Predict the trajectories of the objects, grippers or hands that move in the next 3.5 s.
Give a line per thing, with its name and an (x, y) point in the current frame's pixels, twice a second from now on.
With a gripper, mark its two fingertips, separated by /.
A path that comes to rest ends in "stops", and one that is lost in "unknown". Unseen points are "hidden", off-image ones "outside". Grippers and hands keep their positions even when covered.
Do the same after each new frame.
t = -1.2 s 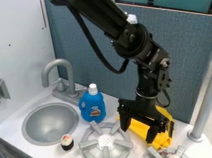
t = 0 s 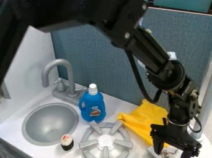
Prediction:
gray plush toy: (168, 157) (168, 157) (164, 155) (128, 143) (107, 141) (102, 140) stops
black robot gripper: (158, 154)/(184, 157) (161, 157)/(184, 157) (157, 154)/(176, 157) (120, 138)/(138, 147) (101, 136)/(117, 144) (95, 135)/(111, 143) (95, 134)/(111, 142) (91, 138)/(110, 144)

